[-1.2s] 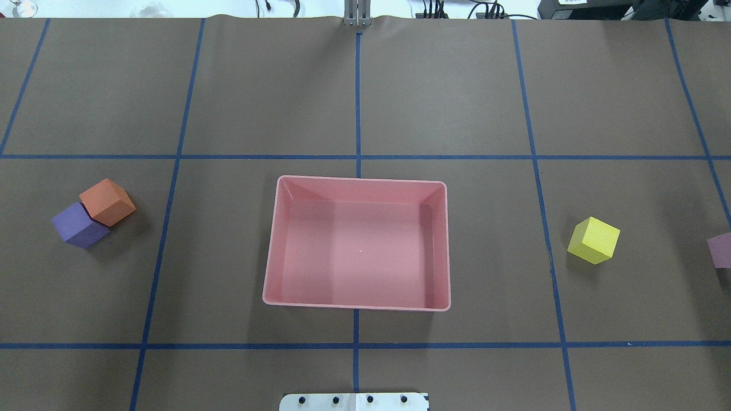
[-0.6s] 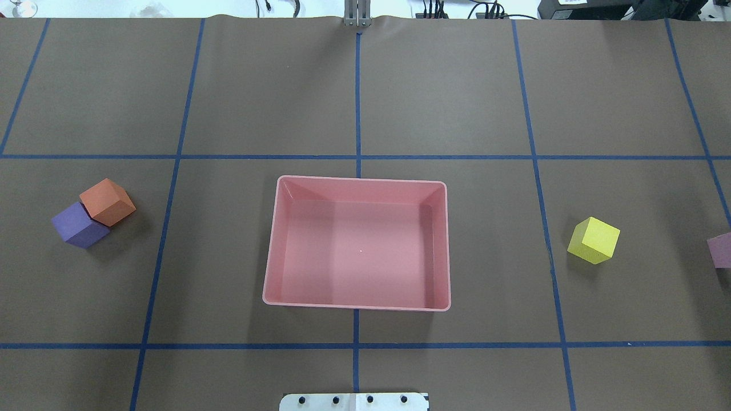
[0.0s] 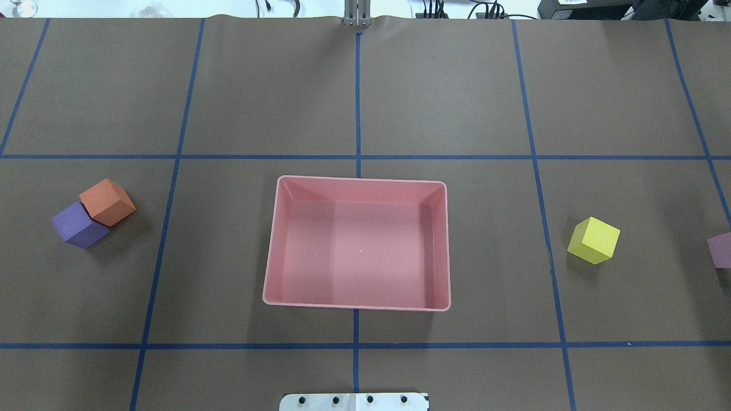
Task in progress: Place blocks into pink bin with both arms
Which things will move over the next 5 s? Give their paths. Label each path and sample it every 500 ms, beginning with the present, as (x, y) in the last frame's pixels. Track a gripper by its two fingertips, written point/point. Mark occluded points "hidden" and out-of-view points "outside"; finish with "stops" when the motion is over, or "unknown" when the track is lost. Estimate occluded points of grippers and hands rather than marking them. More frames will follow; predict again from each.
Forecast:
orange block: (107, 202) (107, 202) (107, 202) (107, 202) (107, 202) (107, 202) (107, 202) (113, 206) (123, 203) (166, 185) (233, 202)
robot's left gripper: outside outside outside/(9, 141) (65, 158)/(93, 185) (91, 176)/(116, 202) (93, 182)/(118, 208) (94, 188)/(119, 214) (102, 197)/(124, 222) (114, 200)/(131, 217) (151, 178)/(174, 192) (241, 190)/(271, 199)

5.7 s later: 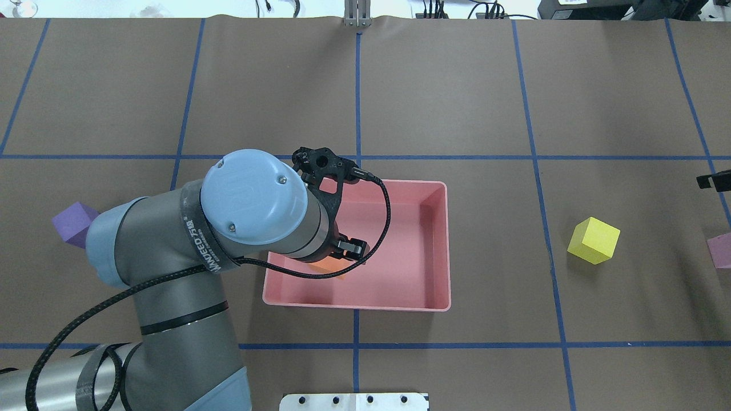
orange block: (331, 258) (338, 270) (343, 279) stops
yellow block: (594, 240) (594, 240) (594, 240) (594, 240) (591, 242) (568, 228) (519, 209) (447, 204) (394, 238) (373, 252) (372, 252)
robot's left gripper: (308, 239)/(350, 253) (260, 186)/(305, 212) (173, 131)/(211, 162) (167, 129)/(205, 160) (167, 129)/(204, 160) (135, 110)/(169, 145) (66, 123)/(93, 161) (39, 154)/(62, 190) (39, 160)/(62, 195) (40, 168)/(63, 201) (57, 187)/(79, 219)
robot's right gripper: (696, 182)/outside (644, 200)/(670, 174) (600, 232)/(624, 203) (586, 255)/(609, 224) (583, 261)/(602, 236) (570, 246)/(589, 229) (506, 216)/(533, 211) (427, 209)/(461, 212) (378, 223)/(417, 230) (396, 197)/(449, 203) (438, 164)/(493, 165)

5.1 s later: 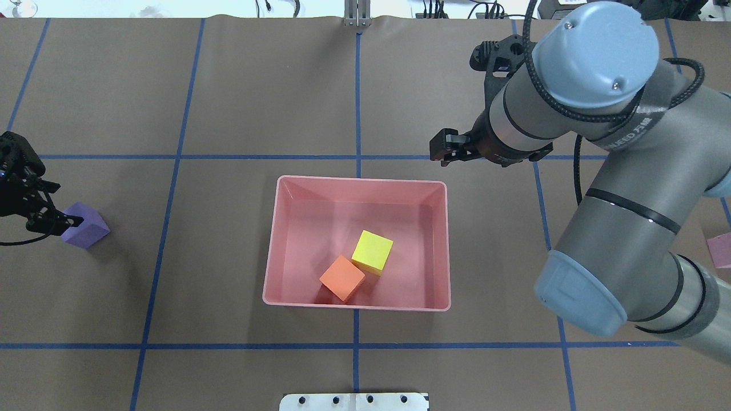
purple block: (80, 225) (80, 225) (80, 225) (81, 225) (88, 226) (114, 217) (188, 185) (247, 196) (297, 231) (324, 250) (324, 250)
robot's left gripper: (58, 191)/(80, 222) (62, 206)/(83, 237) (69, 212)/(90, 243) (74, 214)/(94, 243) (82, 217)/(97, 239) (111, 207)/(125, 227) (178, 170)/(200, 187) (260, 180)/(288, 195) (280, 183)/(325, 204) (283, 187)/(329, 207) (286, 192)/(332, 213)
robot's right gripper: (445, 162)/(499, 162) (467, 152)/(521, 150) (498, 145)/(551, 137) (532, 136)/(584, 125) (583, 120)/(632, 105) (658, 101)/(701, 82) (701, 127)/outside outside outside outside outside

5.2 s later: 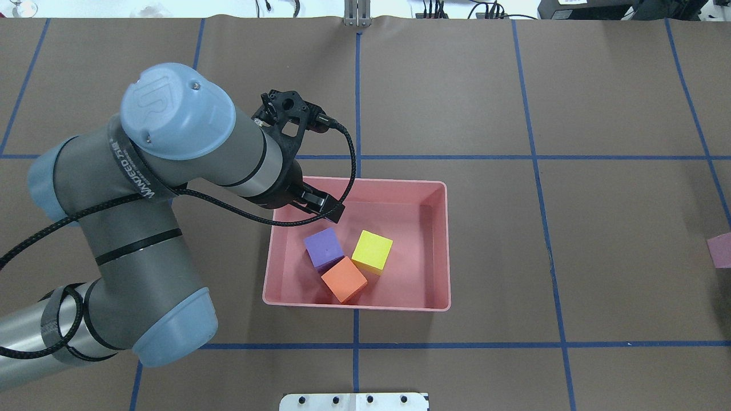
pink block: (726, 250) (726, 250) (726, 251) (724, 251) (704, 227) (659, 200) (599, 180) (536, 165) (454, 209) (412, 256) (413, 290)
robot's left gripper: (287, 194)/(332, 215) (286, 192)/(331, 214) (285, 193)/(330, 214) (284, 193)/(329, 214) (269, 176)/(312, 201) (172, 128)/(207, 159) (49, 102)/(84, 135) outside outside outside outside
robot's right gripper: outside outside (727, 255)/outside (718, 257)/outside (700, 242)/(724, 234) (662, 198)/(686, 191) (612, 165)/(640, 162) (515, 166)/(546, 167) (429, 212)/(463, 214) (390, 255)/(431, 259) (397, 234)/(450, 237)

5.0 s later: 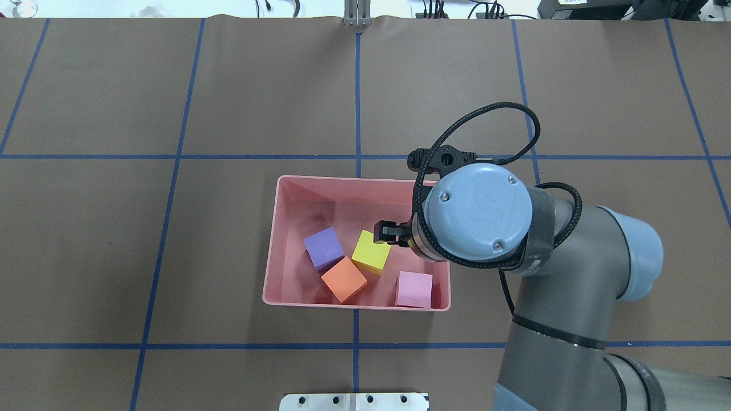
robot's right gripper: (394, 238)/(448, 242) (465, 153)/(519, 152) (591, 88)/(641, 77) (707, 77)/outside outside outside outside outside outside stops

